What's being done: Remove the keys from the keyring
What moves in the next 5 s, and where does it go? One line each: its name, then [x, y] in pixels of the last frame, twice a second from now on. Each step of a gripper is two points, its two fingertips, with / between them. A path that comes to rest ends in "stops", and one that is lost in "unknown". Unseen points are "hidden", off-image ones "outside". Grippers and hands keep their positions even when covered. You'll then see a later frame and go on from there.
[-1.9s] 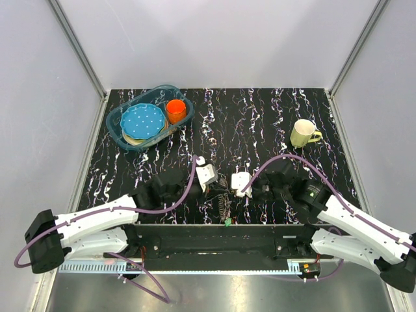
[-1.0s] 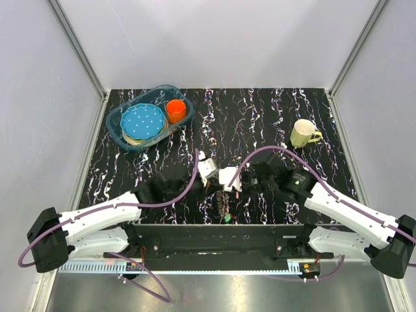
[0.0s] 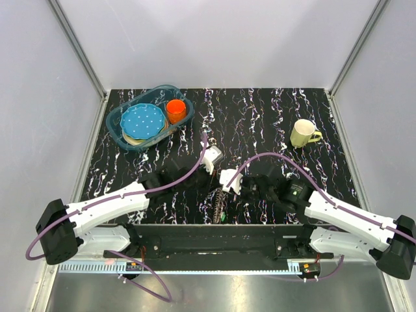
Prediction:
large keyring with green tag: [219, 198] [218, 196] [217, 197] [214, 198] [210, 196] [208, 192] [206, 190] [204, 189] [204, 189] [208, 192] [211, 190]
robot's left gripper: [221, 182]/[221, 182] [220, 179]/[220, 179] [220, 181]/[220, 181] [216, 181]/[216, 181] [212, 180]/[212, 180] [208, 177]/[208, 177] [209, 176]/[209, 176] [208, 175]/[208, 175] [208, 176]/[208, 176] [208, 177]/[208, 177] [211, 173]/[211, 173]
robot's right gripper: [231, 192]/[231, 192] [228, 185]/[228, 185] [228, 187]/[228, 187] [225, 189]/[225, 189] [223, 188]/[223, 188] [219, 186]/[219, 186] stops

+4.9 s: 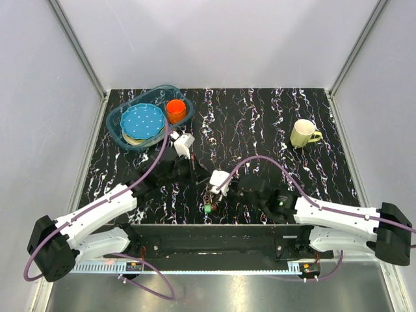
large keyring with green tag: [211, 190] [212, 185] [214, 180] [215, 183] [215, 183] [218, 183] [221, 184] [222, 192] [221, 198] [221, 200] [224, 201]
key with yellow tag: hidden hidden [215, 174] [216, 178] [216, 179] [219, 180] [222, 181] [224, 189] [224, 197] stops
robot's left gripper: [211, 173]/[211, 173] [211, 164]/[211, 164] [213, 164]/[213, 164] [215, 166]/[215, 166] [215, 167]/[215, 167] [215, 167]/[215, 167] [207, 165]/[211, 168] [208, 171]/[211, 178] [219, 186]/[219, 192] [222, 189]/[221, 192] [222, 193]/[222, 193]
robot's right gripper: [216, 186]/[216, 186] [218, 191]/[221, 183] [218, 158]/[224, 153] [214, 166]/[217, 163] [213, 169]/[215, 168] [214, 170]/[214, 170] [222, 170]/[222, 170] [224, 182]/[224, 182] [223, 189]/[223, 189] stops

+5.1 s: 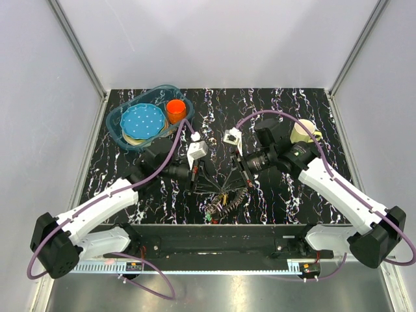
large keyring with green tag: [226, 201] [224, 187] [221, 185] [214, 183] [214, 179] [214, 179] [214, 180] [216, 182] [217, 183] [218, 182] [223, 187]
key with yellow tag: [224, 199] [226, 187] [223, 182] [222, 180] [218, 182] [219, 182] [222, 179] [220, 180] [220, 181] [222, 183] [228, 187]
robot's left gripper: [222, 191]/[222, 191] [222, 180]/[222, 180] [218, 173]/[218, 173] [217, 172]/[217, 172] [216, 172]/[216, 172] [215, 171]/[215, 171] [215, 171]/[215, 171] [215, 173]/[215, 173] [216, 173]/[216, 173] [218, 171]/[218, 172] [215, 162]/[218, 173]
robot's right gripper: [222, 189]/[222, 188] [226, 175]/[228, 170] [223, 174]/[224, 170] [222, 172]/[222, 172] [220, 173]/[220, 173] [218, 174]/[218, 173] [221, 169]/[222, 166] [220, 169]/[220, 167] [217, 174]/[218, 172] [219, 175]/[219, 175] [224, 178]/[224, 178]

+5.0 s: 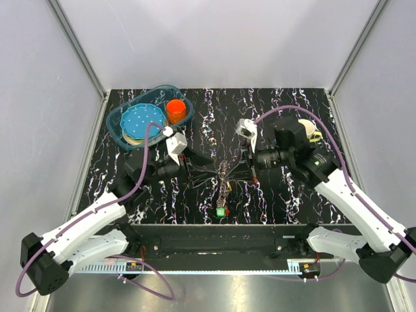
large keyring with green tag: [223, 187] [228, 196] [226, 198] [224, 200] [224, 196] [222, 192] [219, 189] [216, 187] [211, 185] [211, 181] [210, 181]
key with yellow tag: [228, 187] [233, 196] [233, 198] [232, 199] [230, 193] [225, 189] [222, 186] [219, 184] [216, 182] stops
robot's left gripper: [214, 162]/[218, 172] [225, 178]/[225, 185] [228, 182]/[228, 186] [229, 190]/[229, 190] [227, 189]/[227, 189] [221, 180]/[221, 180] [217, 176]/[217, 176] [214, 175]/[214, 175] [213, 174]/[213, 174] [211, 172]/[211, 172] [211, 170]/[211, 170]
robot's right gripper: [224, 177]/[224, 177] [229, 188]/[229, 188] [230, 189]/[230, 189] [229, 192]/[229, 192] [228, 188]/[229, 185] [225, 179]/[228, 174] [221, 177]/[222, 175] [219, 176]/[220, 175] [217, 177]/[217, 177] stops

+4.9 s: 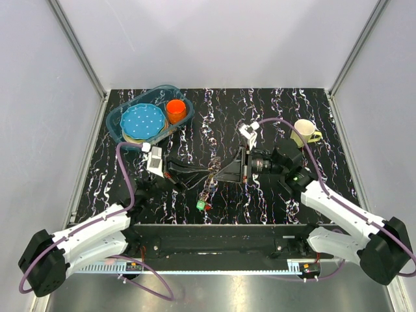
large keyring with green tag: [210, 181] [212, 182] [214, 184] [214, 184] [213, 185] [218, 188] [225, 192] [225, 193] [225, 194] [224, 194] [220, 196]
key with yellow tag: [213, 181] [215, 181] [216, 181] [216, 181] [216, 183] [221, 188] [228, 192] [228, 193] [226, 193] [224, 193] [223, 194]
robot's left gripper: [211, 170]/[211, 170] [211, 170]/[211, 170] [213, 172]/[213, 172] [213, 172]/[213, 172] [213, 172]/[213, 172] [206, 164]/[208, 174] [217, 172]/[217, 183] [219, 179]/[218, 189] [220, 178]/[220, 187] [221, 182]/[221, 186] [220, 186]/[220, 186]
robot's right gripper: [213, 177]/[213, 176] [218, 172]/[218, 169] [216, 171]/[216, 169] [214, 170]/[214, 168] [214, 172]/[214, 172] [221, 171]/[221, 171] [227, 183]/[227, 183] [224, 184]/[224, 184] [222, 184]/[222, 184] stops

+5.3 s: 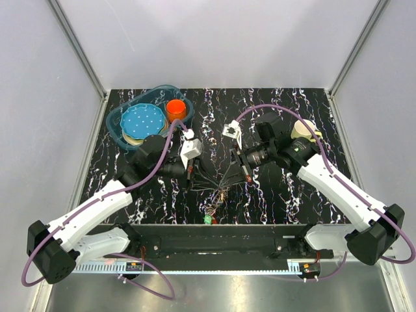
large keyring with green tag: [218, 198] [219, 196] [219, 192] [211, 176] [178, 162] [166, 169] [166, 169] [165, 168] [169, 171] [172, 181] [168, 188]
key with yellow tag: [222, 195] [223, 193] [223, 188] [220, 186] [216, 207] [216, 205] [222, 196] [228, 187] [231, 183] stops
robot's left gripper: [220, 187]/[220, 187] [220, 187]/[220, 187] [220, 179]/[220, 179] [214, 163]/[214, 163] [173, 153]/[173, 153] [155, 155]/[155, 155] [154, 155]/[154, 155] [154, 155]/[154, 155] [162, 159]/[162, 159] [173, 165]/[173, 165] [172, 168]/[172, 168]
robot's right gripper: [219, 185]/[219, 185] [219, 185]/[219, 185] [219, 177]/[221, 172] [228, 168]/[232, 163] [224, 190]/[227, 189] [216, 213]/[220, 211] [211, 208]/[215, 206] [226, 193]/[227, 192] [252, 181]/[254, 181] [226, 175]/[228, 175] [223, 182]/[224, 182]

